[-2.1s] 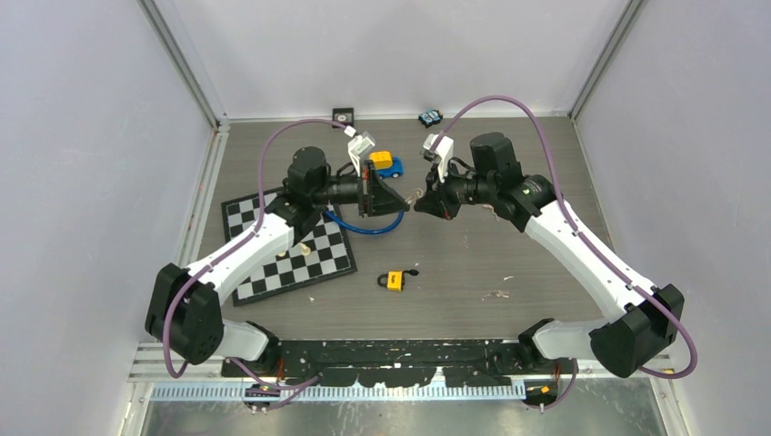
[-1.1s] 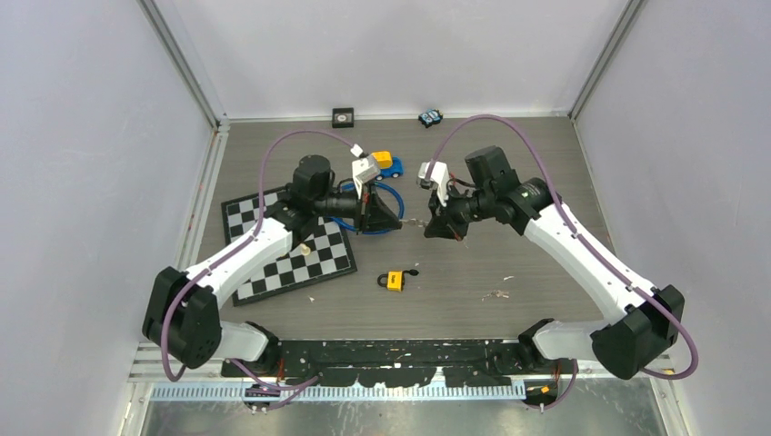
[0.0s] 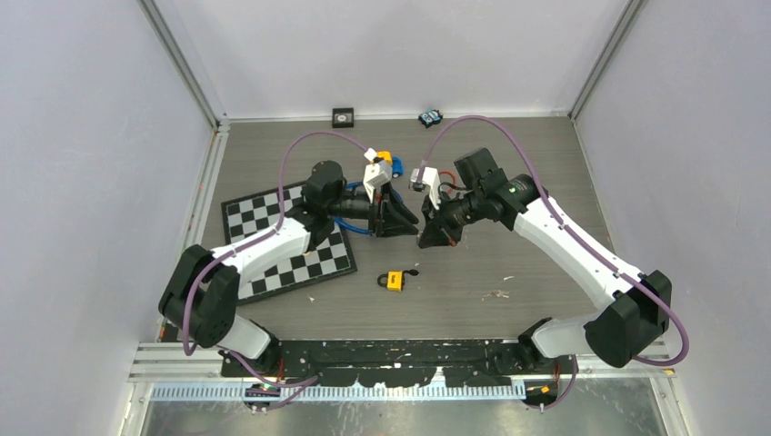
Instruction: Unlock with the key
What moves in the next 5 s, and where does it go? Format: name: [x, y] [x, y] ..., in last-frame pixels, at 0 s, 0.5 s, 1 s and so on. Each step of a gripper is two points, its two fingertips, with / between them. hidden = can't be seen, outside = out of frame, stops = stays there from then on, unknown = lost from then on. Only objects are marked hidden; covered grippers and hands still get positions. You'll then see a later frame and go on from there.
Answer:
robot's left gripper: [418, 221]/[418, 230] [420, 227]/[420, 231] [422, 235]/[422, 237] [422, 237]/[422, 237] [419, 243]/[419, 244] [415, 230]/[415, 230] [415, 224]/[415, 224] [414, 222]/[414, 222] [412, 222]/[412, 223] [412, 224]/[412, 230] [419, 208]/[418, 222]

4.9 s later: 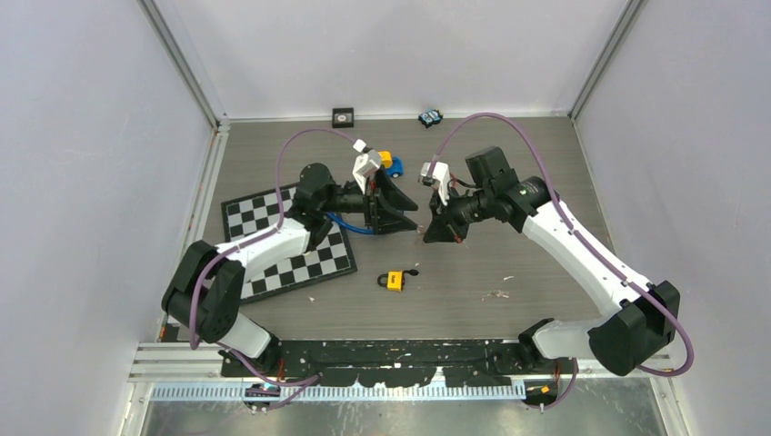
small silver keys: [420, 232] [421, 233] [423, 235] [424, 237] [418, 236] [403, 223] [397, 222] [394, 227] [360, 211] [355, 213] [352, 215]
robot's left gripper: [417, 207]/[416, 223] [423, 219]/[423, 230] [424, 226]/[423, 230] [424, 229]/[424, 229] [418, 235]/[418, 236] [396, 213]/[397, 214] [392, 215]/[392, 215] [390, 220]/[390, 220] [355, 206]/[355, 207] [347, 208]/[347, 208] [346, 209]/[346, 209]
robot's right gripper: [425, 238]/[425, 238] [425, 238]/[425, 238] [425, 238]/[425, 238] [426, 240]/[427, 239] [425, 245]/[432, 232] [427, 240]/[433, 225] [411, 227]/[417, 214] [403, 231]/[406, 219] [417, 257]/[427, 236] [392, 274]/[400, 253] [383, 273]/[390, 252]

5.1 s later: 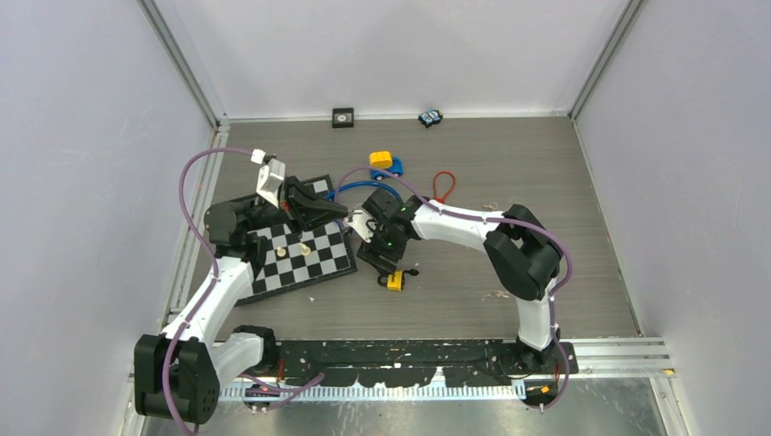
small silver keys: [351, 216] [351, 216] [353, 216] [353, 217] [352, 213] [352, 212] [352, 212] [352, 208] [354, 202] [360, 206] [370, 223]
yellow padlock: [394, 281] [393, 282] [396, 276] [396, 275] [396, 276] [396, 276] [395, 277] [402, 267] [411, 259] [417, 256] [418, 253]
robot's left gripper: [346, 209]/[346, 209] [346, 210]/[346, 211] [346, 210]/[346, 211] [346, 212]/[346, 213] [345, 209]/[345, 209] [346, 207]/[346, 208] [346, 207]/[346, 208] [346, 205]/[346, 206] [348, 194]/[348, 195] [353, 201]/[353, 201] [367, 218]/[367, 219]
robot's right gripper: [382, 273]/[389, 253] [384, 274]/[390, 255] [406, 266]/[415, 248] [410, 274]/[418, 247] [403, 285]/[401, 256] [400, 288]/[393, 259] [399, 289]/[393, 266] [404, 285]/[401, 269] [415, 265]/[415, 246] [415, 266]/[415, 247] [419, 254]/[421, 235]

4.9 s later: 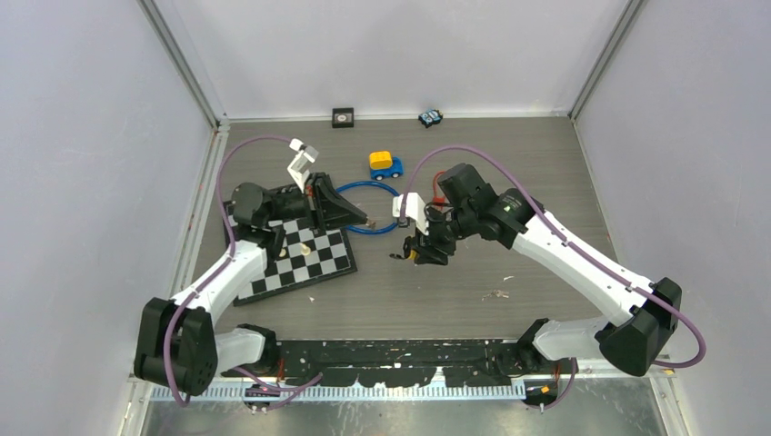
small silver keys: [371, 223] [367, 222] [363, 222] hidden hidden [337, 245] [337, 254] [345, 257] [349, 255] stops
yellow padlock: [418, 253] hidden hidden hidden hidden hidden [374, 249] stops
robot's left gripper: [366, 216]/[366, 216] [367, 215]/[367, 215] [359, 217]/[359, 218] [353, 209]/[353, 209] [340, 223]/[341, 224] [330, 234]/[330, 235] [334, 245]/[334, 246] [339, 248]/[339, 248] [343, 248]/[343, 248] [346, 247]/[346, 247] [349, 244]/[349, 244]
robot's right gripper: [416, 259]/[417, 240] [432, 232]/[437, 213] [447, 216]/[452, 196] [415, 220]/[418, 199] [375, 238]/[375, 216] [373, 252]/[373, 230] stops

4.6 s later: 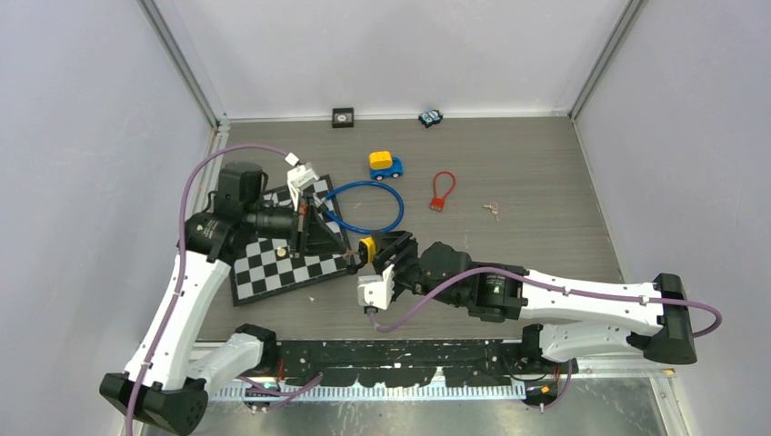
small silver keys: [351, 254] [353, 252] [354, 251] [355, 251] [357, 249] [358, 246] [359, 243] [360, 241] hidden hidden hidden
yellow padlock: [373, 248] [374, 247] [375, 247] [376, 246] [376, 243] [376, 238] [377, 234] [377, 231] stops
robot's left gripper: [346, 247]/[346, 247] [349, 244]/[349, 244] [350, 242]/[351, 242] [351, 241]/[352, 241] [352, 239]/[353, 240] [354, 235]/[354, 236] [356, 233]/[356, 234] [356, 234]/[356, 235] [357, 233]/[357, 234] [358, 230]/[359, 231] [360, 228]/[361, 228]
robot's right gripper: [371, 253]/[370, 234] [372, 252]/[372, 233] [373, 251]/[372, 231] [373, 250]/[373, 230] [373, 249]/[373, 229] [376, 247]/[376, 227] [378, 244]/[378, 224] [378, 242]/[378, 222] stops

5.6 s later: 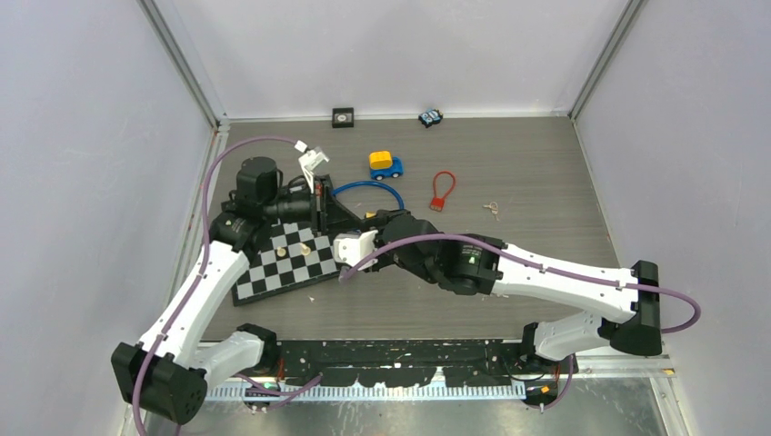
small silver keys: hidden hidden [355, 217] [369, 219] [380, 222] [376, 221] [372, 221] stops
yellow padlock: [376, 220] hidden hidden hidden [397, 224] [392, 224] [387, 223] stops
robot's left gripper: [362, 222]/[363, 223] [359, 215]/[366, 225] [327, 192]/[337, 212] [317, 204]/[327, 224] [336, 200]/[343, 203] [364, 206]/[368, 204] [374, 212]/[375, 211] [372, 212]/[375, 210] [371, 212]/[373, 212] [372, 214]/[372, 214] [373, 219]/[373, 219]
robot's right gripper: [377, 233]/[377, 212] [379, 234]/[380, 212] [383, 215]/[386, 192] [399, 230]/[403, 208] [395, 228]/[400, 208] [384, 228]/[390, 209] [384, 228]/[389, 210] [384, 228]/[390, 210] [385, 228]/[390, 210] [385, 229]/[391, 211] [386, 234]/[392, 217]

